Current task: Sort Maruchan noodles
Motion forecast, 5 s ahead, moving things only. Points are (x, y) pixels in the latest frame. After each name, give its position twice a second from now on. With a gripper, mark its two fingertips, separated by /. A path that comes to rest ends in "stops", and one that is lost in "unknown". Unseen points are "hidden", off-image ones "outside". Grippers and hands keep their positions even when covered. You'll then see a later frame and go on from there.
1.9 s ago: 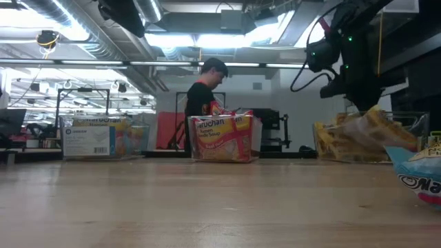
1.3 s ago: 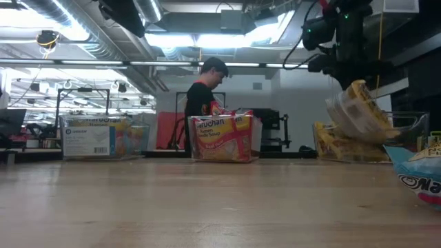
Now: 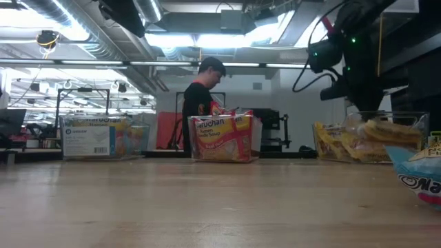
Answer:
yellow ramen packet: (385, 132) (385, 134) (385, 136) (385, 136) (386, 136) (390, 136) (397, 133) (392, 128) (391, 125) (398, 132) (403, 137)
clear bin of yellow packets: (371, 137) (371, 137) (371, 137) (371, 137) (373, 137) (376, 137) (381, 137) stops
robot's right gripper: (367, 125)/(367, 125) (367, 133)/(377, 132) (339, 110)/(354, 111) (332, 118)/(347, 116) (342, 137)/(356, 133) (346, 143)/(355, 140) (354, 140)/(355, 140) (359, 116)/(359, 116) (360, 109)/(360, 109) (373, 124)/(378, 123) (357, 123)/(366, 121)

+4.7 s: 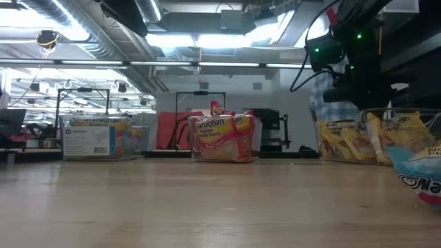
blue-edged beef ramen packet: (431, 175) (431, 175) (431, 175) (431, 175) (432, 174) (429, 171) (373, 151) (241, 86) (201, 62) (178, 46) (187, 33)
robot's left gripper: (145, 36)/(145, 34) (145, 36)/(145, 34) (145, 36)/(145, 34) (145, 35)/(146, 32) (145, 34)/(146, 30) (144, 34)/(144, 30) (144, 34)/(144, 30) (149, 32)/(150, 28) (167, 17)/(168, 12) (167, 17)/(168, 10) (170, 15)/(171, 6)
robot's right gripper: (371, 127)/(378, 125) (337, 119)/(347, 119) (325, 100)/(333, 106) (388, 85)/(394, 93) (438, 117)/outside outside (313, 144)/(313, 145) (231, 39)/(231, 39) (195, 23)/(195, 23) (186, 11)/(186, 11) outside

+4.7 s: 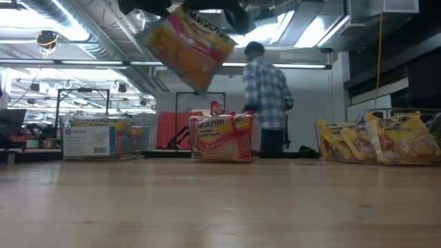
blue-edged beef ramen packet: (186, 47) (187, 24) (187, 29) (154, 34) (128, 56) (101, 70) (113, 87) (115, 106) (107, 123) (105, 128) (107, 129)
robot's left gripper: (168, 16)/(169, 7) (170, 15)/(171, 7) (169, 13)/(169, 13) (146, 13)/(146, 13) (119, 39)/(119, 39) (100, 50)/(100, 50) (105, 53)/(105, 53) (108, 89)/(108, 89) (83, 119)/(83, 119) (104, 98)/(104, 98) (96, 101)/(98, 101)
robot's right gripper: (184, 7)/(184, 7) outside outside outside/(185, 11) (199, 4)/(213, 30) (360, 74)/(371, 71) (366, 64)/(382, 65) (361, 63)/(378, 65) (357, 63)/(374, 65) stops

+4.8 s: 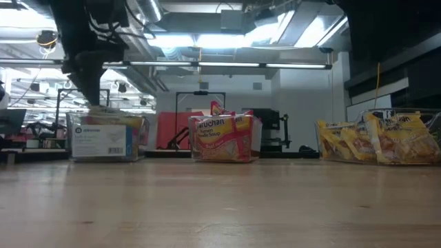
yellow ramen packet: (403, 138) (403, 138) (403, 138) (394, 138) (385, 137) (376, 137) (378, 137) stops
clear bin of yellow packets: (382, 136) (382, 136) (382, 136) (376, 136) (370, 136) (365, 136) stops
robot's left gripper: (96, 102)/(97, 102) (132, 43)/(134, 40) (126, 17)/(126, 10) (136, 47)/(137, 43) (140, 52)/(140, 48) (139, 52)/(140, 48) (139, 52)/(140, 49) (139, 52)/(139, 49) (141, 53)/(142, 50) stops
robot's right gripper: (357, 63)/(374, 65) (331, 61)/(348, 64) (310, 72)/(325, 70) (334, 100)/(339, 97) (341, 129)/(342, 129) (326, 138)/(326, 138) (324, 139)/(324, 139) (319, 110)/(319, 110) (246, 94)/(246, 94) (232, 116)/(232, 116) (241, 116)/(241, 116)

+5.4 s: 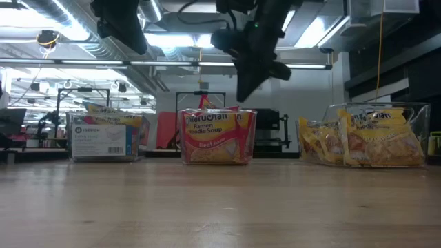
robot's left gripper: (143, 53)/(144, 51) (143, 53)/(144, 51) (143, 54)/(144, 51) (143, 54)/(144, 51) (143, 53)/(144, 50) (109, 77)/(111, 78) (107, 99)/(109, 99) (100, 116)/(102, 116) (112, 115)/(115, 115) (120, 109)/(122, 109) (117, 111)/(118, 112)
robot's right gripper: (238, 103)/(238, 103) (236, 97)/(236, 97) (237, 113)/(237, 113) (239, 114)/(239, 114) (232, 103)/(232, 103) (222, 18)/(222, 18) outside outside outside stops

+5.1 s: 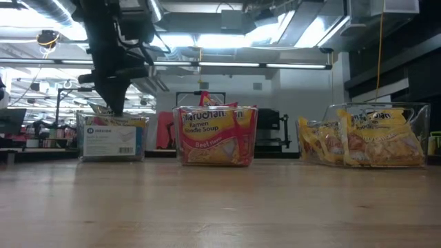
blue-edged beef ramen packet: (112, 129) (112, 128) (99, 127) (96, 126) stops
clear bin with white label: (112, 137) (112, 137) (102, 135) (100, 135) stops
robot's left gripper: (118, 113)/(119, 113) (122, 121)/(123, 120) (104, 118)/(105, 118) (101, 111)/(103, 110) (97, 37)/(97, 35) (52, 6)/(51, 3) (35, 24)/(34, 21) stops
robot's right gripper: outside outside outside outside outside outside (292, 23)/(293, 23) (291, 75)/(292, 76) (346, 68)/(344, 69) (355, 50)/(353, 51) (353, 65)/(351, 67)

